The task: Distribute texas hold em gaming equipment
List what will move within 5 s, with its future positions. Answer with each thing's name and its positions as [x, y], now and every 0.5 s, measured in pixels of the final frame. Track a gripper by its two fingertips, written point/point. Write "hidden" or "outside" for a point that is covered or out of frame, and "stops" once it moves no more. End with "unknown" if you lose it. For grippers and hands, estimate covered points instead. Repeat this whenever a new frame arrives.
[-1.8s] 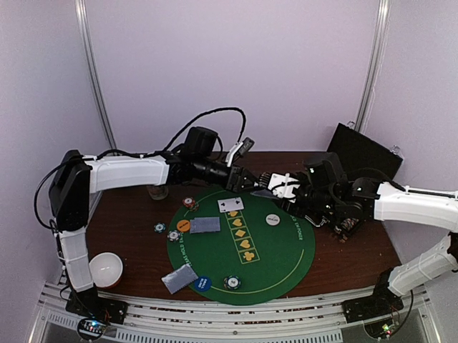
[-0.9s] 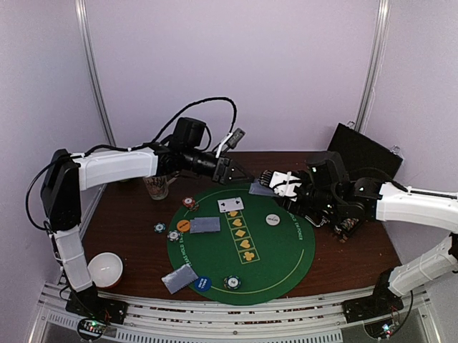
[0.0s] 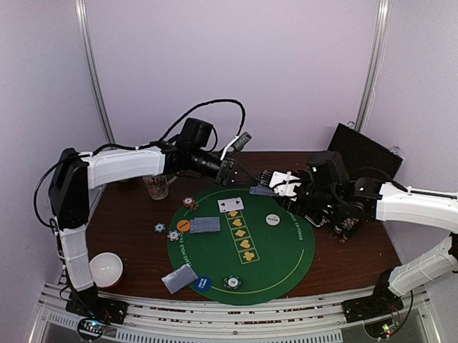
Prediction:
deck of blue-backed playing cards: [263, 191] [266, 189] [283, 185] [289, 178] stops
blue-backed court card: [263, 190] [255, 181] [229, 168] [236, 205] [243, 212] [243, 222] [243, 223] [243, 223] [241, 220] stops
four of clubs card: hidden hidden [283, 184] [289, 177] stops
left gripper: [258, 182]/[257, 184] [249, 173]/[248, 175] [219, 161]/[219, 164] [232, 204]/[232, 207] [236, 212]/[236, 214] [235, 222]/[235, 225] [233, 216]/[233, 229] [237, 222]/[230, 239] [235, 220]/[225, 234] [232, 218]/[222, 232] [236, 218]/[229, 230]
right gripper: [262, 182]/[270, 196] [266, 180]/[274, 194] [278, 175]/[286, 190] [285, 169]/[290, 186] stops

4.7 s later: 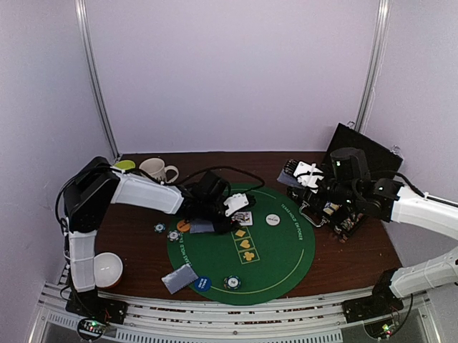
deck of blue-backed playing cards: [290, 179] [294, 178] [298, 177] [298, 177] [298, 177] [298, 177] [298, 177] [292, 180] [280, 186] [268, 193] [261, 195]
four of clubs card: [290, 179] [294, 177] [298, 176] [298, 176] [298, 176] [298, 176] [298, 176] [292, 179] [280, 186] [267, 192] [260, 194]
left gripper: [232, 218]/[222, 232] [239, 218]/[234, 228] [247, 219]/[245, 224] [243, 221]/[238, 228] [239, 223]/[230, 233] [235, 224]/[224, 235] [235, 219]/[223, 228] [239, 213]/[229, 221] [246, 201]/[240, 209] [253, 189]/[251, 196] [256, 185]/[256, 190]
right gripper: [286, 169]/[291, 187] [291, 168]/[293, 185] [295, 167]/[296, 184] [296, 166]/[296, 184] [296, 166]/[296, 184] [296, 166]/[296, 184] [296, 166]/[296, 184] [289, 170]/[291, 187] [276, 176]/[281, 192] [264, 182]/[271, 197] [257, 185]/[266, 200]

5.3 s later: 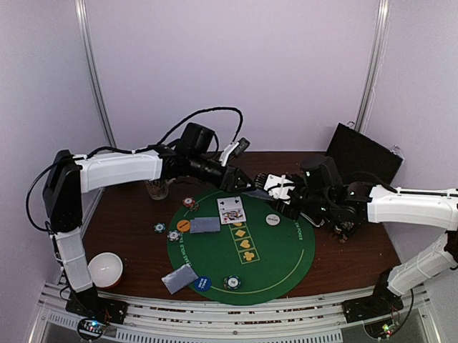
deck of blue-backed playing cards: [260, 195] [260, 195] [259, 194] [260, 192] [261, 191] [261, 191] [261, 191] [262, 190] [265, 186] [268, 185] [272, 183]
four of clubs card: [258, 194] [256, 193] [253, 189] [254, 186] [257, 186] [257, 185] [257, 185] [257, 183] [248, 168] [226, 168] [230, 193]
left gripper: [255, 186]/[255, 189] [255, 186]/[254, 189] [250, 182]/[250, 185] [250, 177]/[249, 180] [254, 182]/[253, 185] [253, 180]/[252, 183] [250, 177]/[250, 180] [249, 174]/[248, 177] [238, 159]/[237, 162] [215, 162]/[215, 164] [220, 189]/[220, 192]
right gripper: [257, 185]/[266, 200] [257, 185]/[266, 200] [257, 184]/[266, 199] [258, 182]/[268, 197] [258, 181]/[268, 196] [259, 181]/[268, 196] [259, 181]/[268, 196] [260, 180]/[269, 195] [262, 177]/[271, 193] [265, 176]/[273, 192] [269, 175]/[277, 191]

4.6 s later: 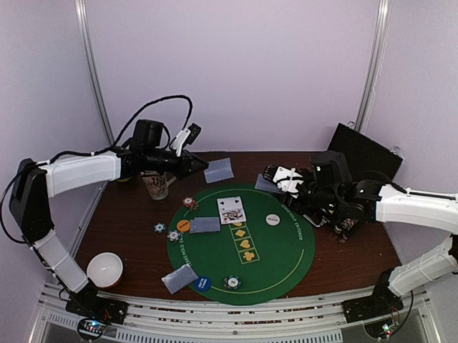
deck of blue-backed playing cards: [268, 184] [273, 183] [277, 182] [278, 182] [278, 182] [279, 183] [279, 184] [280, 185] [280, 185] [278, 184] [267, 185]
four of clubs card: [218, 170] [234, 202] [245, 220] [244, 223] [240, 229] [239, 234] [239, 231] stops
blue-backed playing card: [268, 184] [273, 182] [277, 181] [278, 181] [278, 182] [279, 182] [279, 183] [280, 184] [280, 184] [278, 184] [267, 184]
left gripper: [208, 164]/[208, 166] [225, 199]/[225, 202] [235, 218]/[235, 221] [234, 223]/[235, 226] [230, 230]/[231, 233] [228, 235]/[229, 239] [228, 234]/[229, 238] [228, 232]/[230, 236] [232, 226]/[232, 230] [231, 199]/[231, 205] [236, 173]/[236, 177]
right gripper: [266, 176]/[274, 191] [270, 174]/[279, 190] [274, 173]/[282, 190] [276, 173]/[283, 190] [276, 174]/[283, 190] [276, 174]/[284, 190] [276, 175]/[284, 191] [276, 176]/[285, 192] [276, 177]/[285, 192] [275, 175]/[283, 192] [263, 176]/[272, 192]

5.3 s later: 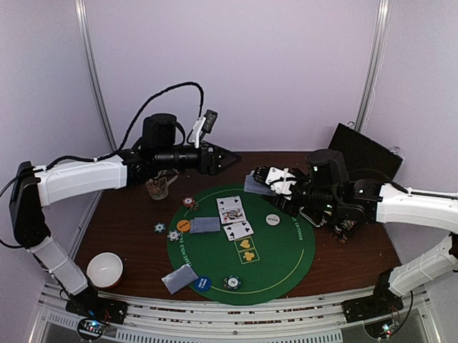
deck of blue-backed playing cards: [258, 185] [248, 189] [244, 191] [244, 190] [248, 189] [257, 186] [269, 180] [279, 175] stops
blue-backed playing card: [258, 184] [247, 188] [241, 188] [238, 185] [236, 174] [234, 174] [237, 205] [239, 232] [241, 237] [243, 243] [241, 245]
blue-backed playing card: hidden hidden hidden hidden hidden [257, 185] [269, 179] [279, 175] stops
left gripper: [240, 156]/[240, 159] [241, 174]/[241, 178] [239, 180]/[238, 184] [234, 177]/[234, 180] [229, 164]/[228, 168] [224, 165]/[224, 168] [229, 200]/[229, 202] [233, 230]/[233, 233] [235, 233]/[234, 236] [236, 237]/[235, 240] [234, 239]/[233, 242]
right gripper: [255, 177]/[265, 193] [244, 178]/[254, 195] [240, 179]/[250, 197] [240, 179]/[251, 196] [245, 177]/[255, 195] [255, 175]/[264, 192] [267, 170]/[274, 187] [277, 165]/[283, 183] stops

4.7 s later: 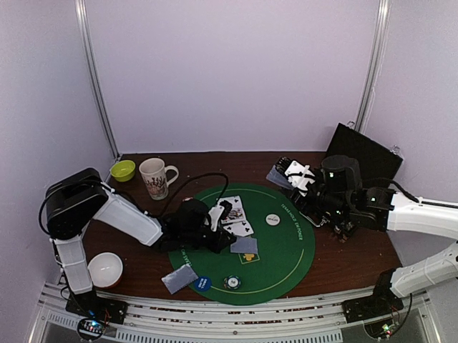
deck of blue-backed playing cards: [280, 178] [282, 177] [284, 177] [286, 177] [286, 178] [287, 179] [278, 184] [267, 189] [259, 193] [258, 192] [272, 184]
blue-backed playing card: [280, 177] [282, 177] [284, 177] [286, 177] [286, 177] [287, 178] [278, 183] [266, 189] [257, 192] [252, 187] [246, 203]
left gripper: [236, 238]/[235, 241] [232, 239]/[231, 242] [231, 241]/[230, 244] [234, 244]/[232, 248] [234, 244]/[232, 247] [231, 240]/[229, 244] [239, 219]/[237, 224] [250, 194]/[249, 198] [253, 183]/[252, 186] [246, 180]/[245, 183] [236, 196]/[235, 199]
right gripper: [278, 167]/[283, 185] [280, 166]/[285, 185] [283, 166]/[287, 185] [284, 166]/[288, 185] [284, 167]/[289, 186] [285, 168]/[289, 187] [275, 172]/[282, 191] [261, 177]/[272, 195] [253, 181]/[264, 198] [254, 181]/[265, 198] [269, 173]/[278, 190]

